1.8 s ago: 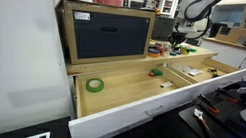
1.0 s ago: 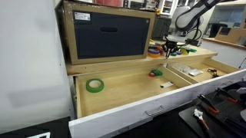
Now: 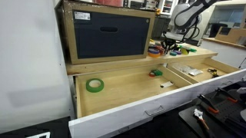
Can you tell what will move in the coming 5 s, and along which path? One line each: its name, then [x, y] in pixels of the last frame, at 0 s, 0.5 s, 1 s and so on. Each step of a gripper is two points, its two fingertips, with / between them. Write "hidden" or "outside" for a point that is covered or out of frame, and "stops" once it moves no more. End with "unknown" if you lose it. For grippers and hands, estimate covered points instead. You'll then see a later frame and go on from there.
gripper: [166, 54]/[165, 53] [166, 53]/[161, 52] [168, 52]/[158, 50] [167, 56]/[157, 54] [169, 59]/[162, 59] [167, 57]/[167, 57] [168, 56]/[168, 56] [167, 55]/[167, 55] [165, 54]/[165, 54] [163, 54]/[163, 54] [160, 54]/[160, 54]

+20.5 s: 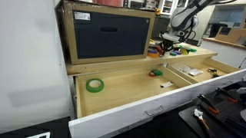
gripper: [163, 55]/[163, 55] [162, 55]/[162, 55] [162, 55]/[162, 55] [162, 56]/[162, 56] [161, 56]/[161, 56] [160, 55]/[160, 55] [160, 56]/[160, 56] [160, 55]/[160, 55] [160, 55]/[160, 55] [159, 55]/[159, 55] [157, 55]/[157, 55]

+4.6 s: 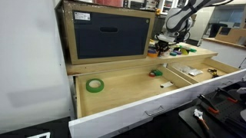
small grey tape roll: [159, 56] [157, 56] [156, 62] [154, 68] [154, 74] [160, 80] [162, 82] stops
gripper: [159, 55]/[159, 55] [157, 55]/[156, 55] [158, 56]/[155, 55] [163, 59]/[155, 56] [165, 59]/[156, 57] [165, 60]/[154, 58] [164, 69]/[153, 69] [169, 74]/[163, 76] [168, 71]/[164, 73] [166, 68]/[159, 73] [163, 76]/[157, 80]

